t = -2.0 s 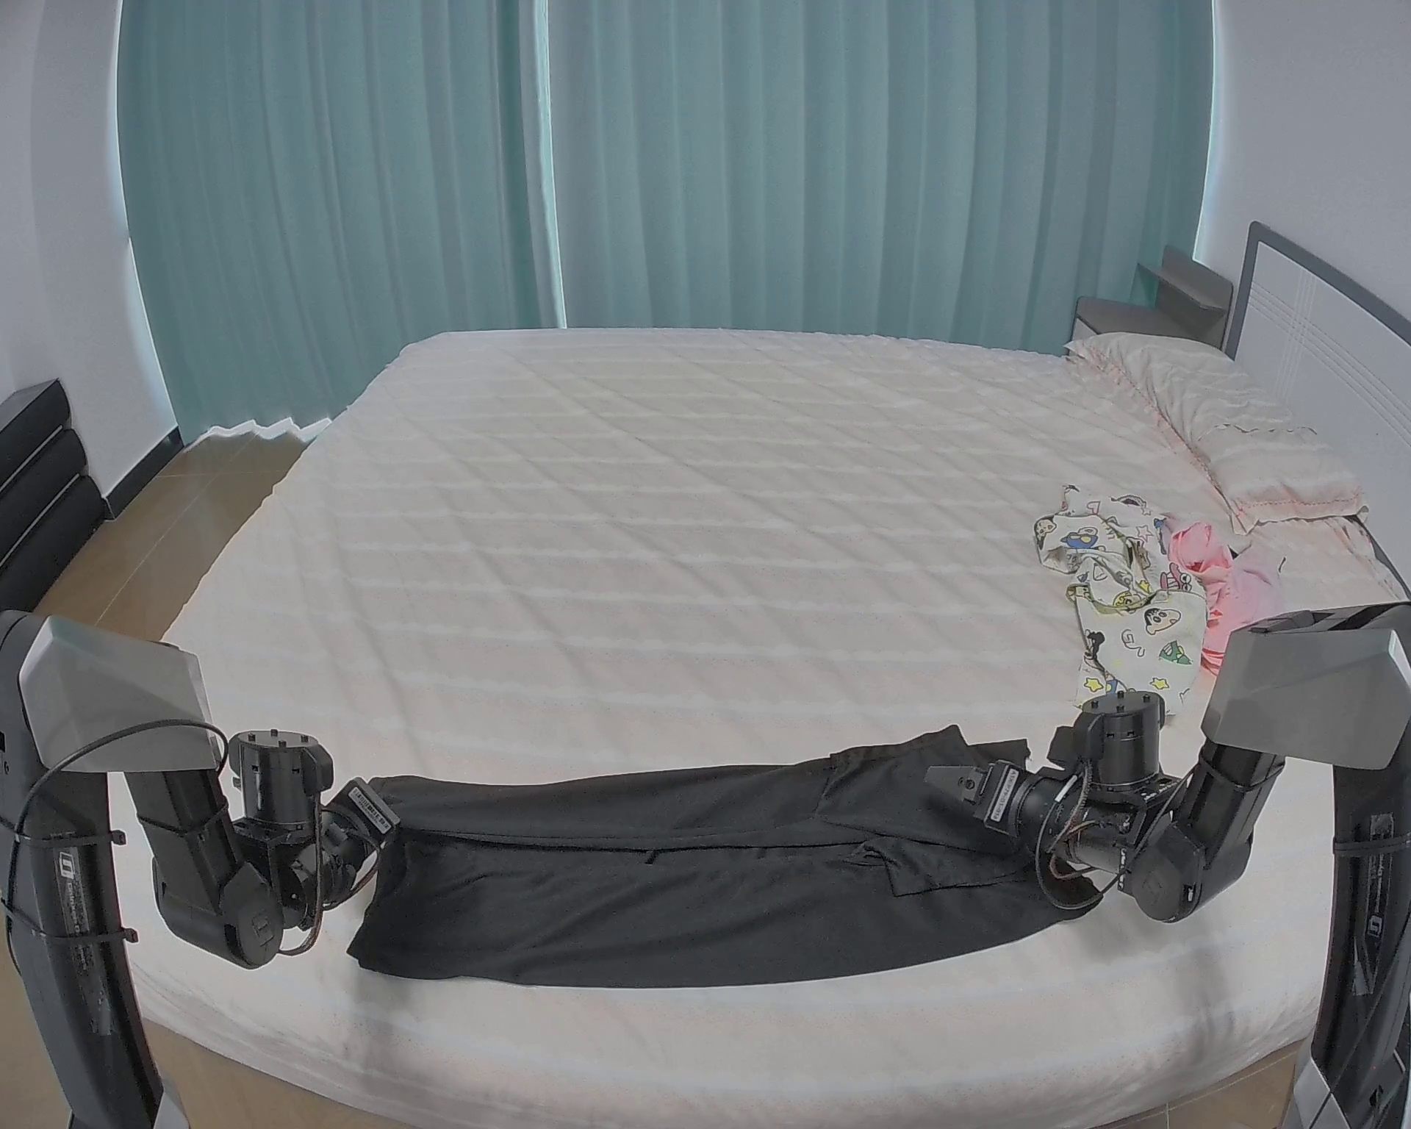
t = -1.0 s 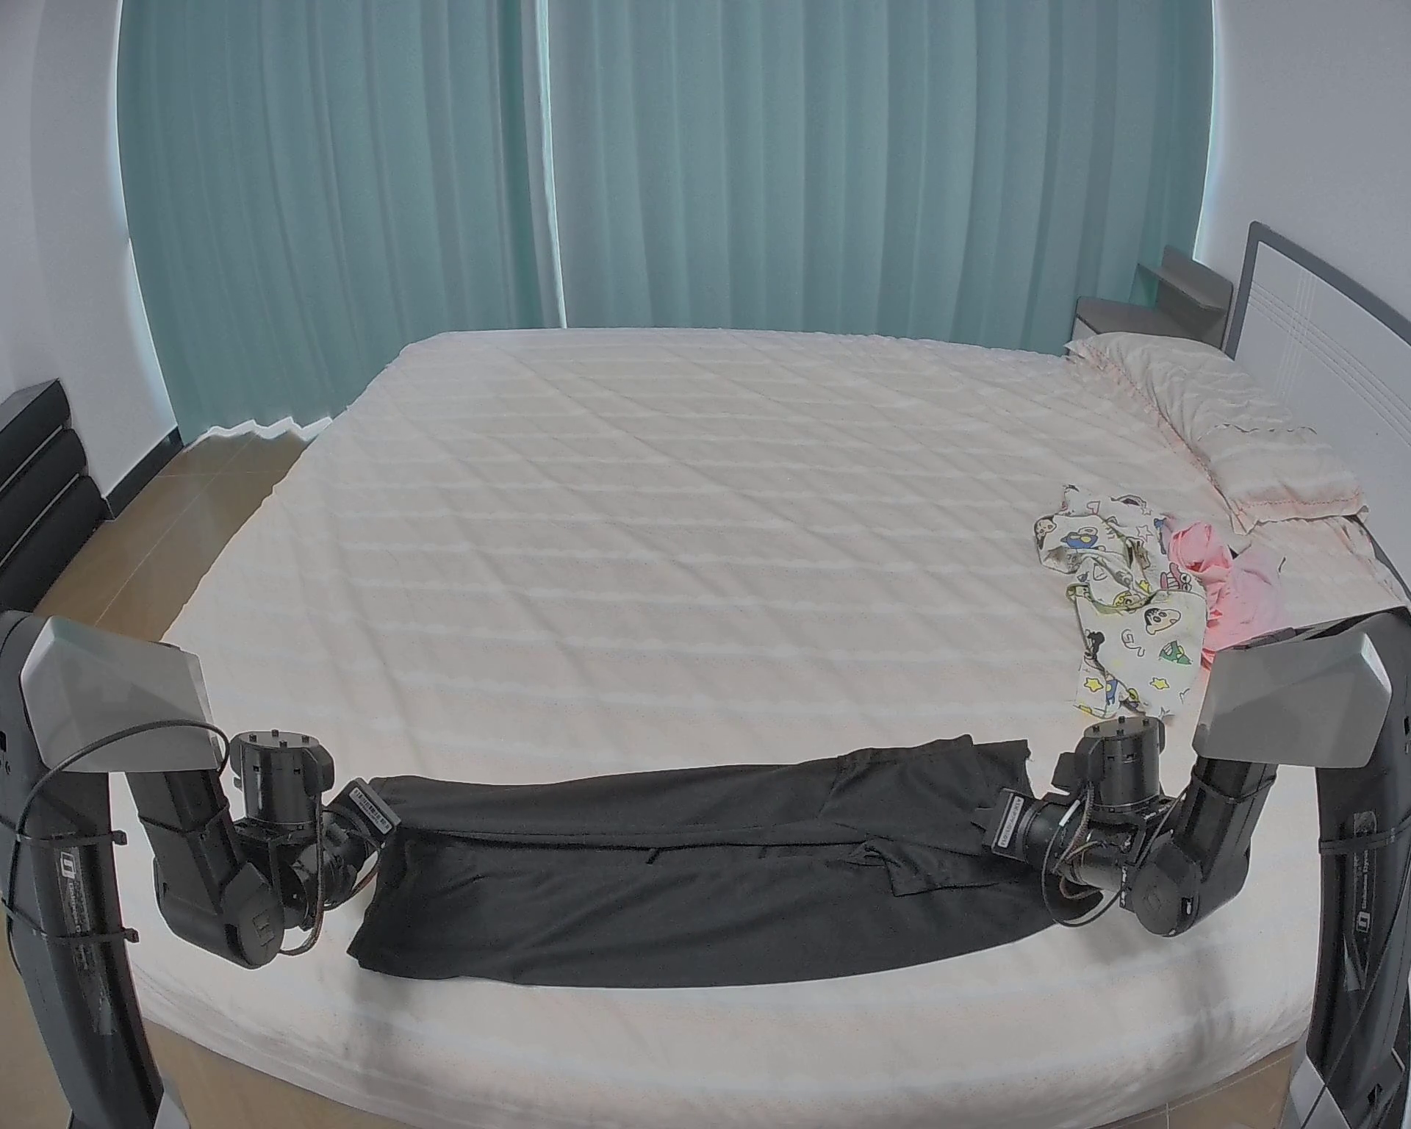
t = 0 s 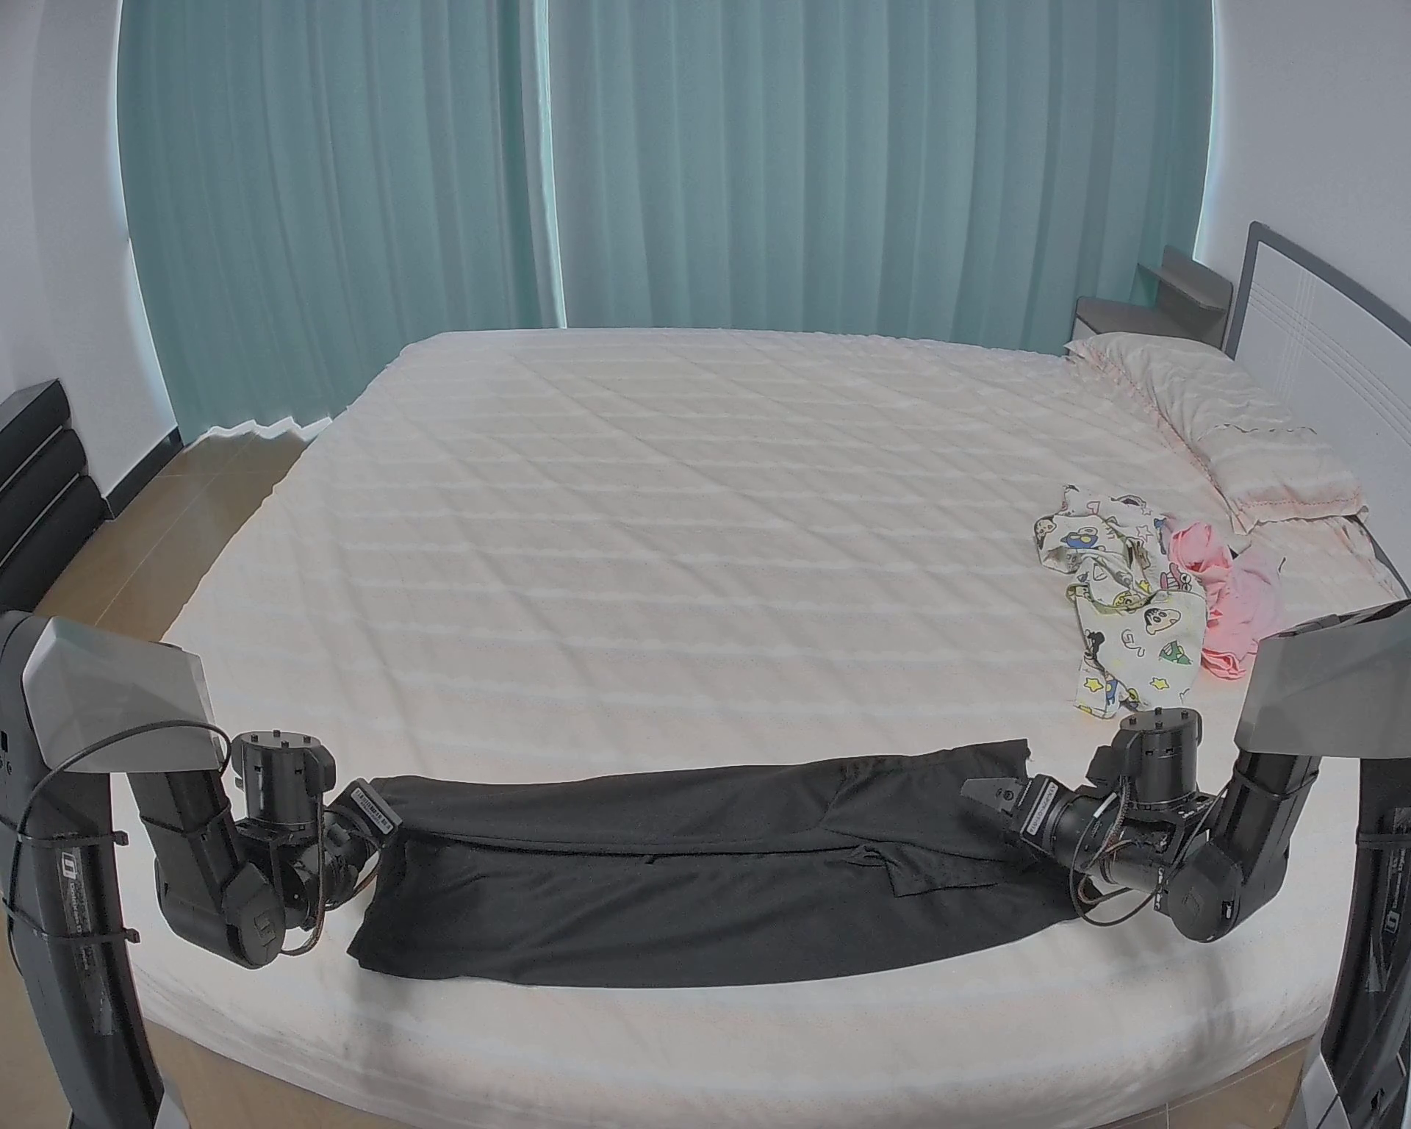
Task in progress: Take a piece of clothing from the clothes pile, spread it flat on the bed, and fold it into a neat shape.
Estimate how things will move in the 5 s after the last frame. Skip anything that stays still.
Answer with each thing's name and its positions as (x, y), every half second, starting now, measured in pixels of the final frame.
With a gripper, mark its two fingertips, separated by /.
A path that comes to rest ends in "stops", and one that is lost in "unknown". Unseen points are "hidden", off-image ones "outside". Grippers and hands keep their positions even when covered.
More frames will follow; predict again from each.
black garment: (725, 869) (725, 869) (725, 869) (725, 869) (725, 868) (725, 864) (722, 846) (718, 829) (715, 822) (714, 812) (710, 805)
robot's left gripper: (371, 817)/(375, 814) (372, 817)/(375, 813) (372, 816)/(376, 812) (372, 815)/(376, 811) (372, 813)/(376, 809) (368, 800)/(372, 797) (373, 742)/(376, 739) (368, 711)/(371, 707) (357, 697)/(361, 694) (350, 697)/(354, 693) (341, 686)/(345, 682)
robot's right gripper: (969, 786)/(1032, 825) (963, 801)/(1024, 845) (955, 791)/(1016, 835) (967, 807)/(993, 826) (990, 796)/(993, 799) (1000, 767)/(1004, 770) (1004, 694)/(1007, 698) (1009, 670)/(1012, 674) (1000, 662)/(1003, 666) (1003, 632)/(1006, 635) (1003, 623)/(1006, 626)

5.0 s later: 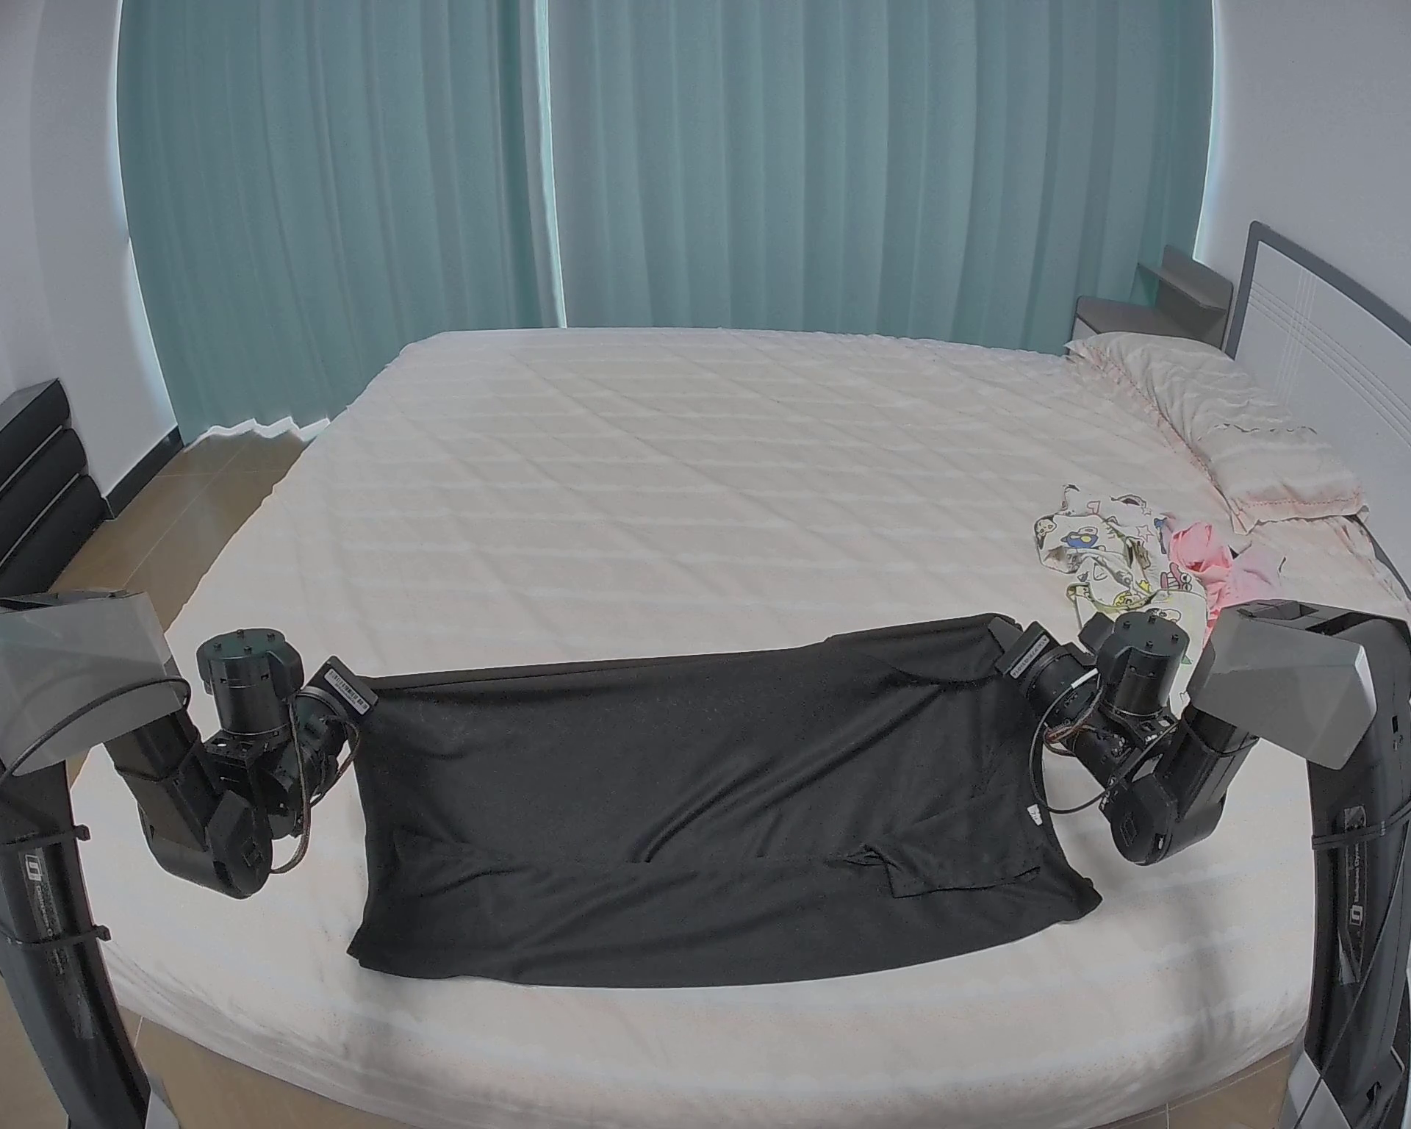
black garment: (710, 805) (717, 836) (723, 867) (725, 869) (725, 869) (725, 869) (725, 869) (725, 869) (725, 869) (725, 869) (703, 871)
robot's left gripper: (341, 686)/(345, 682) (348, 728)/(352, 724) (365, 821)/(370, 819) (374, 868)/(389, 859) (331, 881)/(405, 838) (334, 849)/(403, 810) (354, 850)/(430, 839) (369, 851)/(443, 841) (383, 858)/(455, 848) (409, 857)/(414, 856) (368, 834)/(373, 833)
robot's right gripper: (1003, 623)/(1006, 626) (1011, 680)/(1014, 683) (1009, 776)/(1013, 778) (1000, 805)/(1025, 814) (1003, 779)/(1067, 806) (1033, 783)/(1088, 826) (1028, 825)/(1080, 872) stops

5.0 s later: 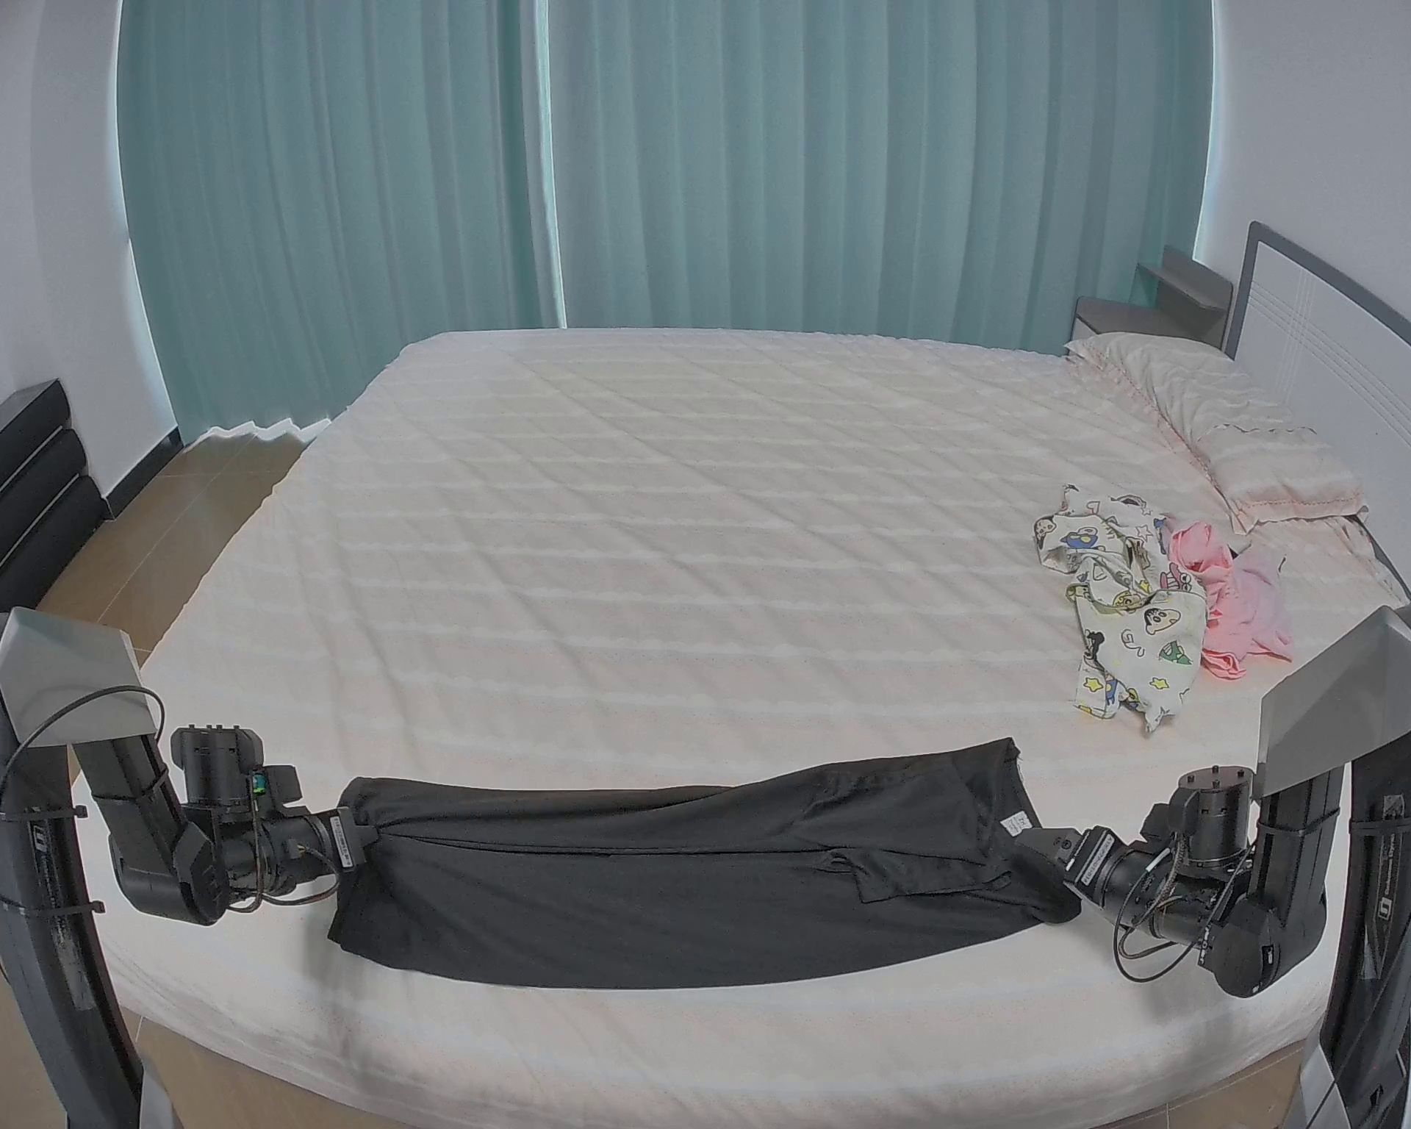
black garment: (703, 871) (658, 872) (611, 874) (632, 876) (653, 879) (629, 881) (580, 880) (518, 878) (500, 886) stops
robot's left gripper: (368, 834)/(373, 833) (316, 811)/(321, 809) (255, 777)/(259, 774) (328, 788)/(333, 786) (437, 804)/(444, 802) (483, 808)/(490, 806) (530, 800)/(537, 798) (578, 785)/(585, 783) (555, 794)/(640, 770) (563, 766)/(657, 710) (508, 835)/(590, 763)

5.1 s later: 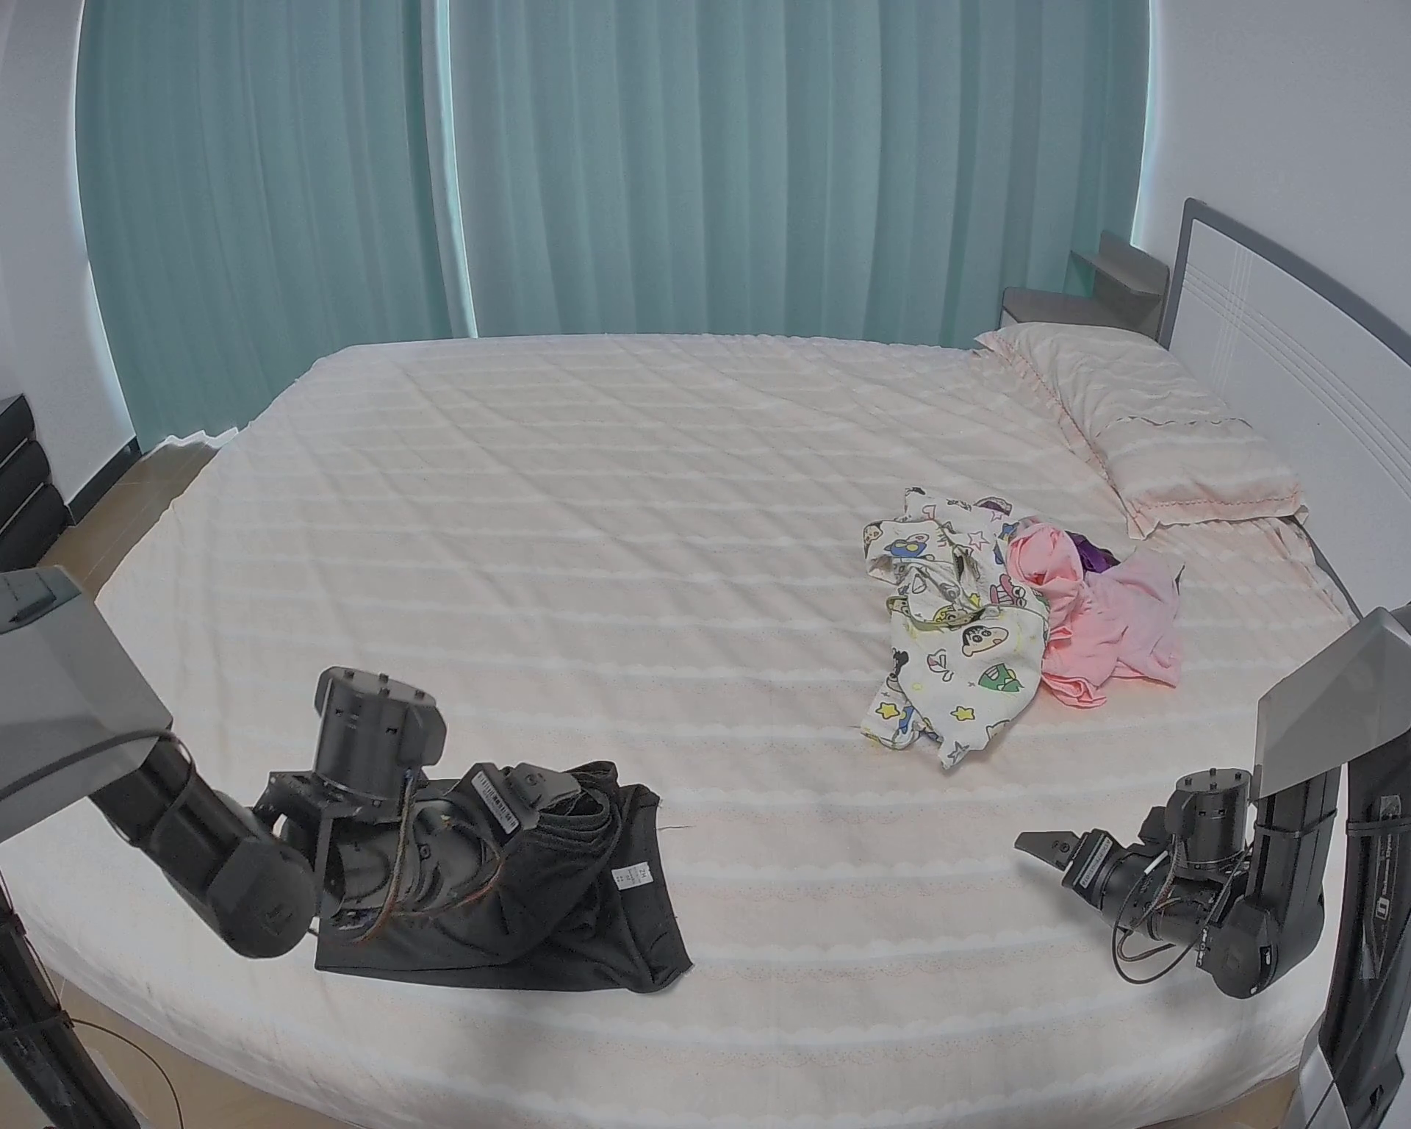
black garment: (500, 886) (504, 860) (515, 849) (574, 852) (674, 855) (776, 854) (803, 864) stops
robot's left gripper: (494, 862)/(571, 786) (450, 894)/(507, 810) (432, 890)/(477, 799) (418, 885)/(458, 792) (418, 889)/(455, 796) (417, 896)/(453, 805) (420, 908)/(462, 823) (421, 911)/(464, 826) stops
robot's right gripper: (1022, 838)/(1075, 884) (1010, 851)/(1065, 895) (1005, 855)/(1062, 898) (989, 859)/(1050, 899) (960, 842)/(1028, 878) (869, 824)/(958, 842) (795, 777)/(898, 769) (855, 792)/(877, 788) (930, 820)/(935, 819) (933, 849)/(1009, 836) (934, 811)/(1031, 799)

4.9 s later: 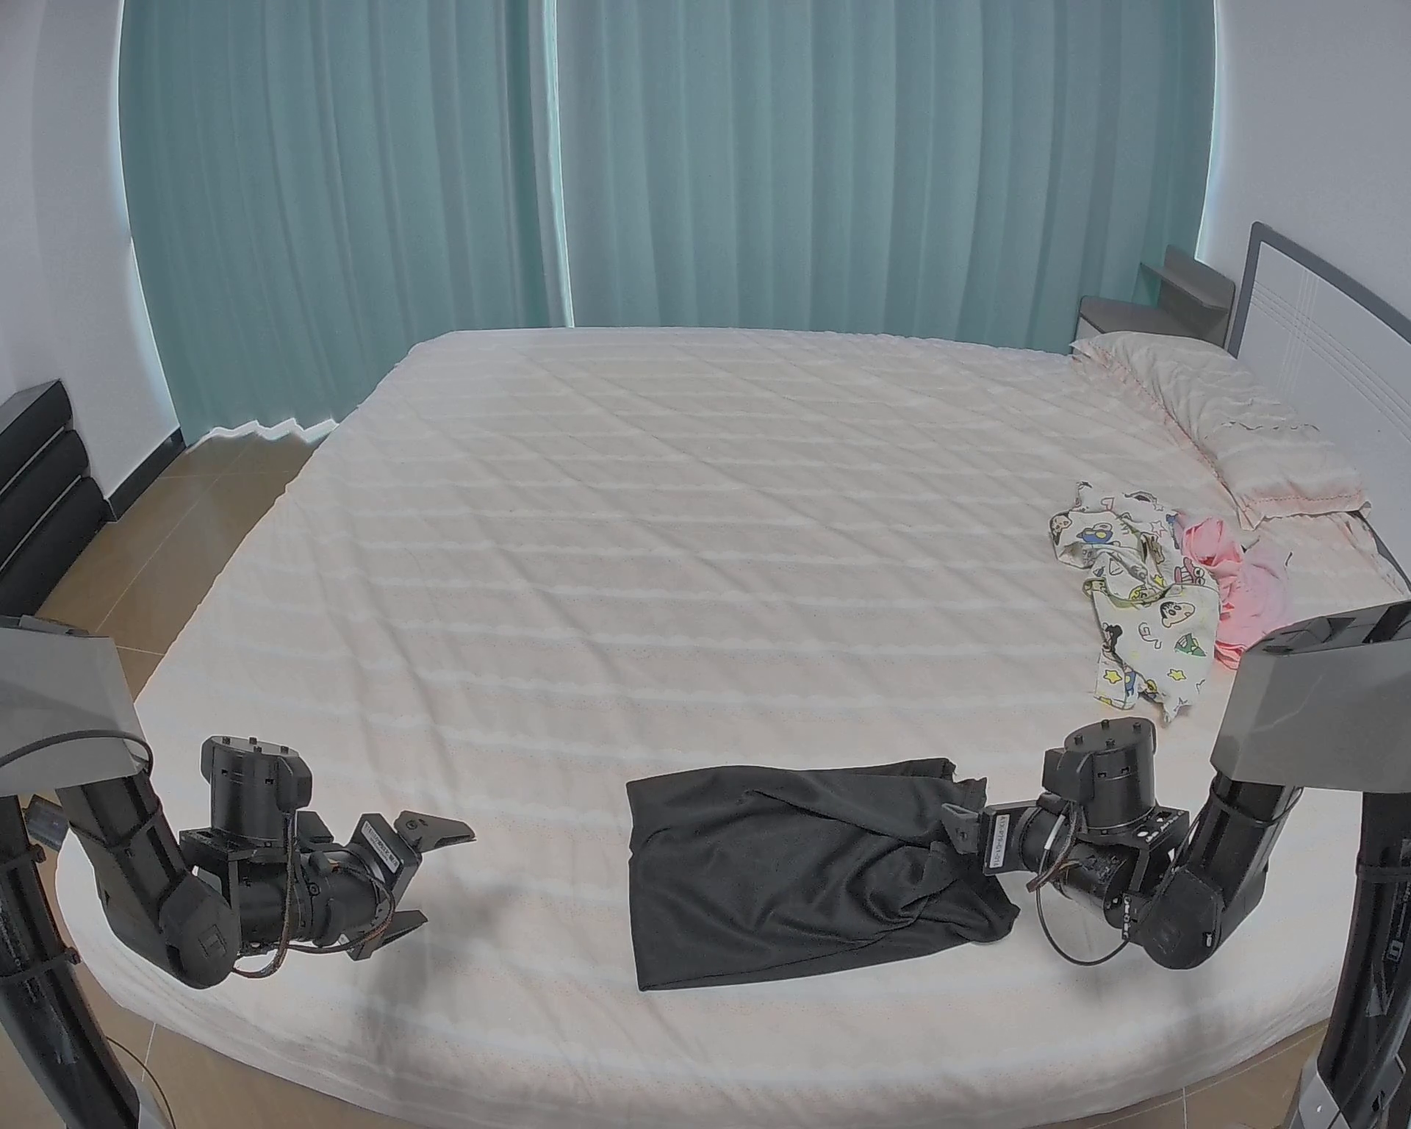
robot's right gripper: (949, 807)/(1045, 797) (893, 852)/(991, 833) (951, 880)/(1047, 860) (982, 859)/(1077, 843) (923, 803)/(1012, 822) (879, 818)/(952, 865) (866, 754)/(935, 806) (874, 670)/(937, 727) (908, 693)/(970, 738) (927, 740)/(968, 759) (959, 737)/(963, 740)

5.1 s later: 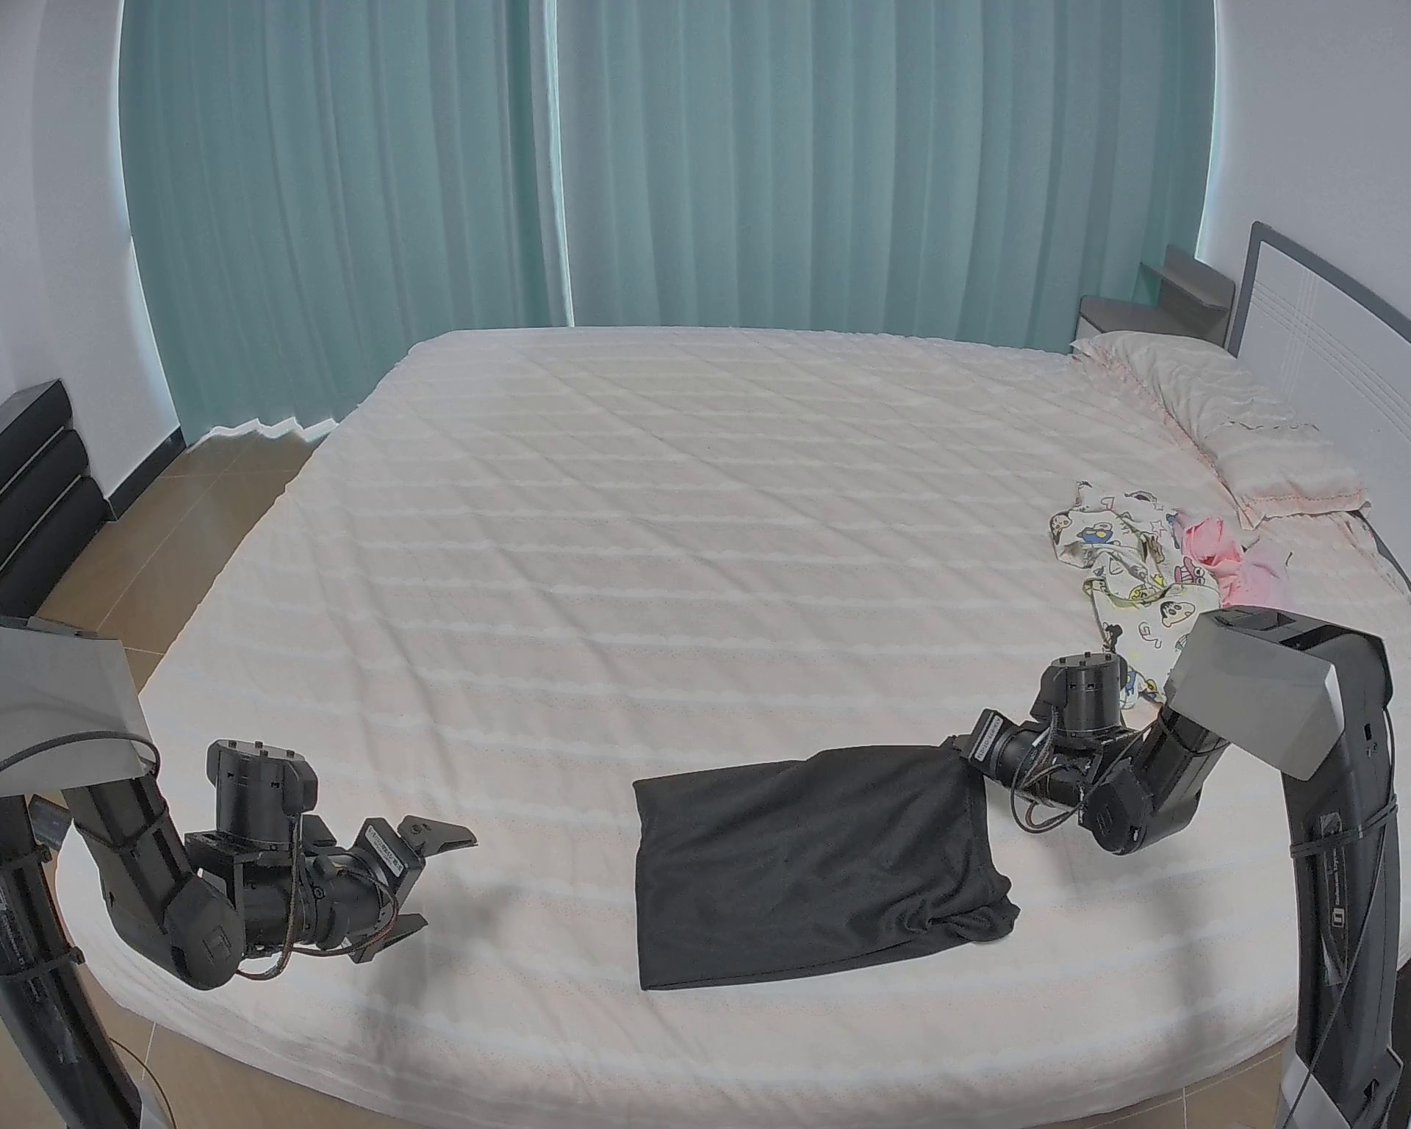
robot's right gripper: (960, 740)/(964, 743) (962, 738)/(986, 755) (969, 764)/(1026, 806) (937, 855)/(999, 882) (974, 875)/(989, 881) (1009, 887)/(1013, 888) (1003, 905)/(1031, 911) (992, 789)/(1051, 823) (950, 730)/(1002, 771) (976, 740)/(980, 743) (961, 714)/(1002, 755)

